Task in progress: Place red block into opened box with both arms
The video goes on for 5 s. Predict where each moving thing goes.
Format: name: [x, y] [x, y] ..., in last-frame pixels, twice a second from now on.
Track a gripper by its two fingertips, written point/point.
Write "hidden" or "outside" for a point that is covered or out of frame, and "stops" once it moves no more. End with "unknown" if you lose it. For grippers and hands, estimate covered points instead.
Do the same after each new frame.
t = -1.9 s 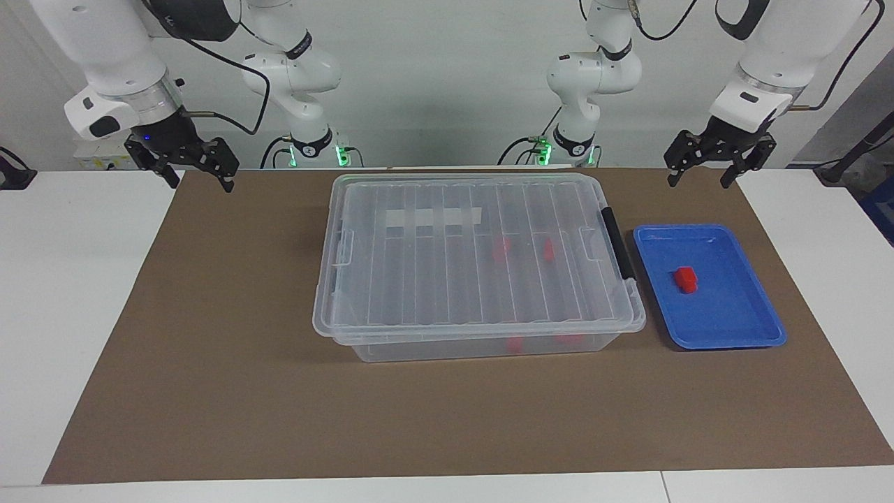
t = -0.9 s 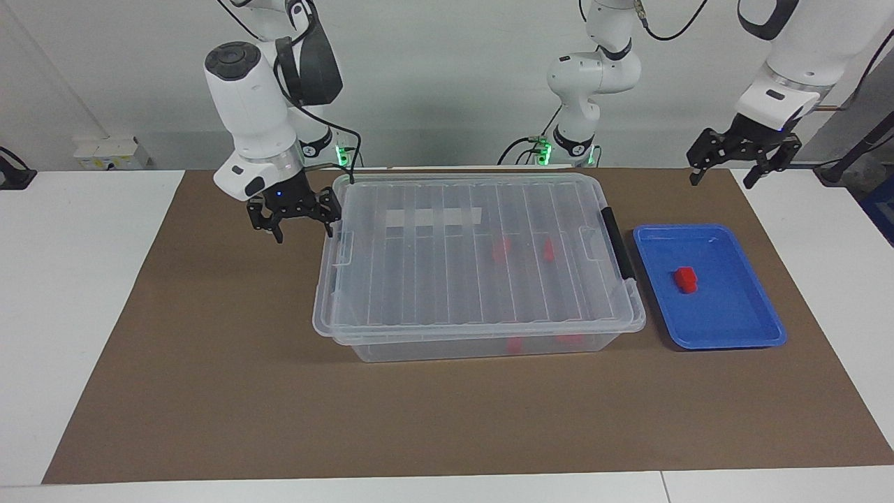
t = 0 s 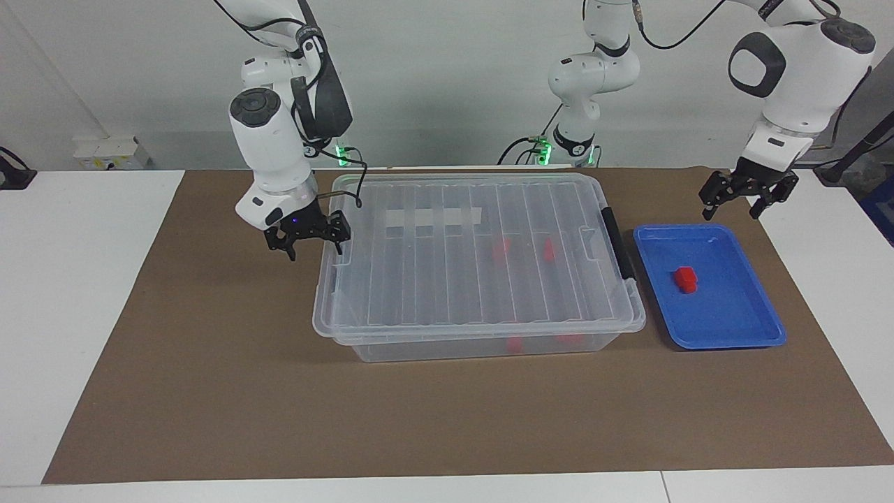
clear plastic box lid: [471, 251] [467, 251] [455, 252] [435, 254] [422, 254] [406, 254] [396, 254] [389, 254] [379, 254] stops
red block: [686, 279] [686, 279] [686, 279] [686, 279] [686, 279] [686, 279] [686, 279] [687, 281] [690, 281] [713, 260] [659, 248]
robot's left gripper: [711, 218]/[755, 215] [695, 240]/[732, 234] [689, 258]/[720, 248] [677, 271]/[711, 265] [677, 266]/[713, 265] [672, 271]/[705, 267] [672, 275]/[707, 271] [675, 281]/[699, 278] [681, 281]/[694, 280] [708, 262]/[722, 260] [648, 246]/[662, 242]
robot's right gripper: [295, 258]/[337, 252] [285, 259]/[329, 255] [265, 261]/[309, 259] [251, 260]/[295, 259] [234, 260]/[279, 261] [223, 258]/[268, 259] [214, 255]/[259, 255] [207, 255]/[253, 255] [199, 254]/[246, 254] [195, 253]/[241, 253] [185, 241]/[234, 241]

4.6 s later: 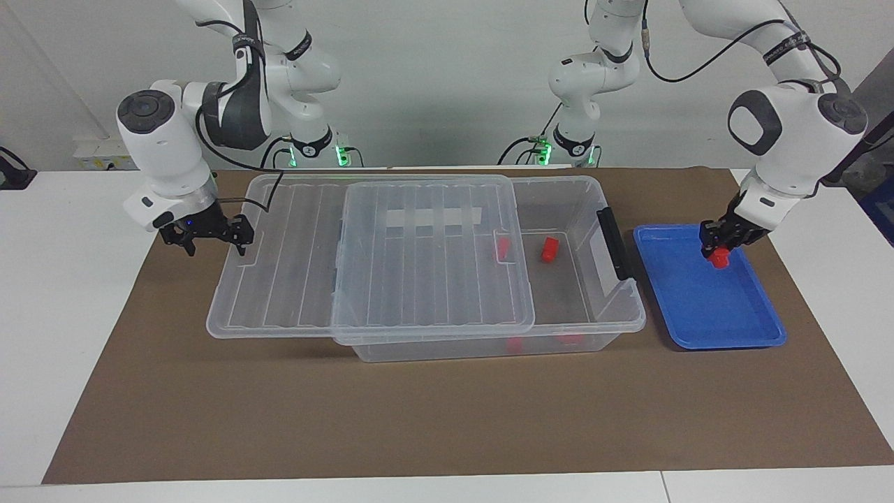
red block: [718, 256] [646, 246] [600, 249] [578, 258] [563, 270] [562, 280] [564, 284] [560, 285] [552, 284] stops
robot's left gripper: [709, 255]/[723, 253] [627, 245]/[641, 241] [593, 249]/[606, 244] [557, 262]/[569, 257] [553, 274]/[565, 270] [552, 284]/[564, 280] [556, 288]/[569, 285] [552, 288]/[565, 285] [543, 286]/[555, 283] [542, 287]/[555, 283] [533, 286]/[565, 277]
robot's right gripper: [194, 252]/[241, 252] [182, 235]/[232, 235] [164, 180]/[216, 182] stops

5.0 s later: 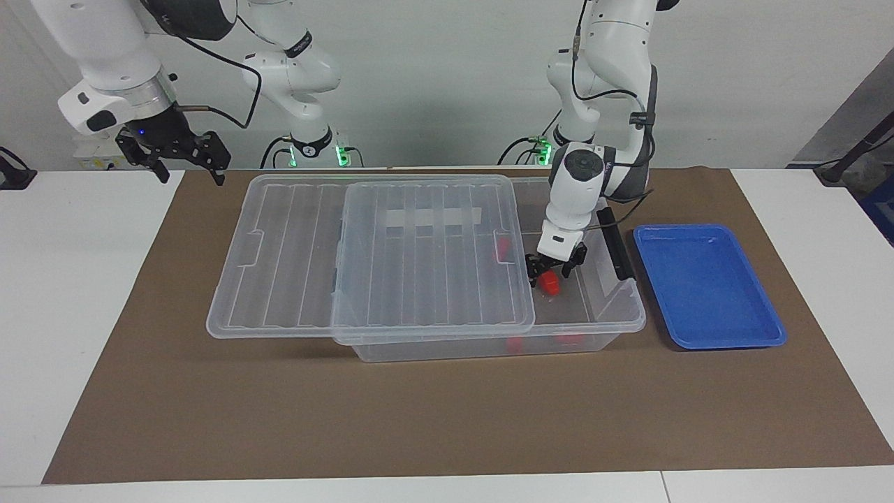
robot's left gripper: [533, 286]/[565, 277] [534, 287]/[567, 277] [541, 287]/[574, 275] [556, 287]/[583, 270] [559, 288]/[582, 267] [564, 269]/[587, 247] [630, 242]/[651, 218] [683, 211]/[723, 201] [675, 202]/[720, 201] [665, 199]/[711, 198] [646, 200]/[692, 201]
robot's right gripper: [168, 179]/[219, 181] [168, 179]/[219, 181] [168, 179]/[219, 181] [168, 179]/[219, 181] [168, 179]/[219, 182] [168, 179]/[219, 182] [167, 179]/[219, 182] [158, 199]/[183, 200] [172, 239]/[172, 239] [190, 267]/[190, 267] [217, 272]/[217, 272]

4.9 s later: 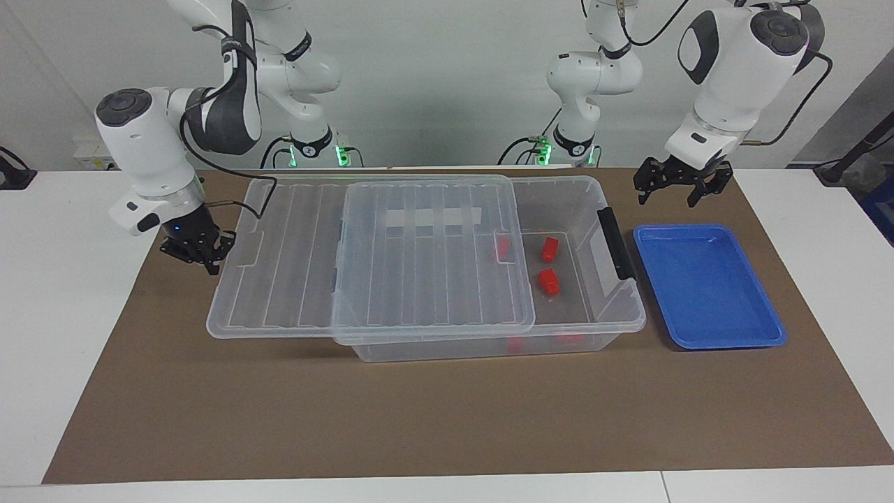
clear plastic box lid: [376, 254] [386, 254] [414, 253] [442, 252] [459, 251] [464, 251] [467, 251] stops
robot's left gripper: [645, 201]/[691, 203] [658, 190]/[706, 190] [655, 180]/[703, 181] stops
robot's right gripper: [215, 271]/[215, 271] [243, 276]/[243, 276] [271, 274]/[272, 274] [295, 271]/[295, 271] [310, 269]/[311, 269] [314, 268]/[315, 268] [316, 268]/[317, 268] [319, 267]/[319, 267] [322, 267]/[322, 267] [293, 263]/[294, 263] [230, 220]/[236, 221]

